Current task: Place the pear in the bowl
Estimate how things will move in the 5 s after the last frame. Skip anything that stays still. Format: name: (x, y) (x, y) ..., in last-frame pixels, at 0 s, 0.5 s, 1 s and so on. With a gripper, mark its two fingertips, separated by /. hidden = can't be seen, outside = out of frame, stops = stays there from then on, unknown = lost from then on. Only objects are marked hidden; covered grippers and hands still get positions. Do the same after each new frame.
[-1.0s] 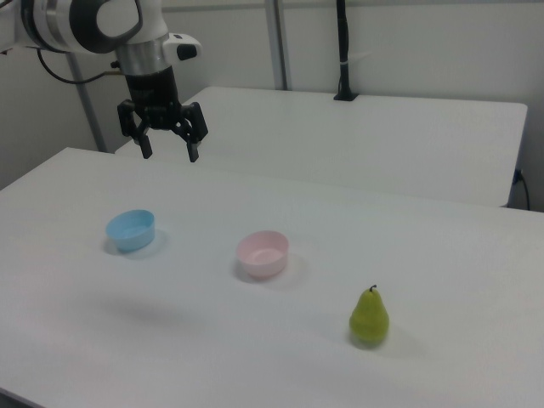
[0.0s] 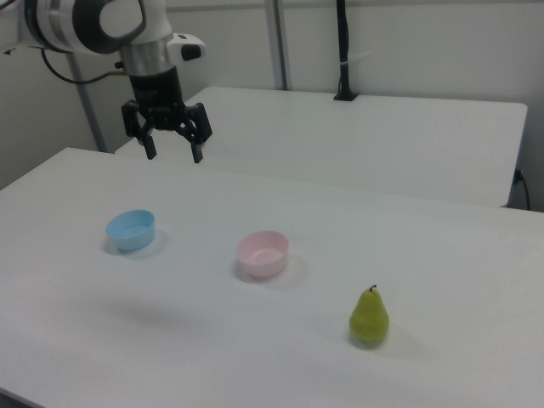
green pear: (369, 318) (369, 318) (369, 318) (369, 318) (369, 318) (369, 318) (369, 318) (370, 318) (364, 312) (336, 277) (289, 214)
black robot gripper: (151, 158)/(198, 162) (211, 187)/(261, 189) (270, 215)/(323, 216) (304, 245)/(357, 248) (330, 275)/(382, 281) (340, 290)/(386, 295) (350, 303)/(389, 309) (354, 309)/(387, 315) (349, 306)/(379, 312) (321, 273)/(350, 276) (272, 210)/(302, 210)

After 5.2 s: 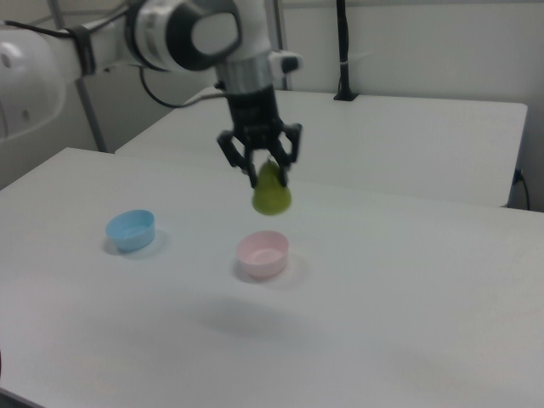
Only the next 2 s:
green pear: (271, 190) (252, 194) (244, 204) (254, 223) (263, 241)
black robot gripper: (254, 187)/(284, 186) (236, 192)/(263, 192) (229, 200)/(256, 200) (235, 213)/(267, 214) (241, 226)/(279, 227)

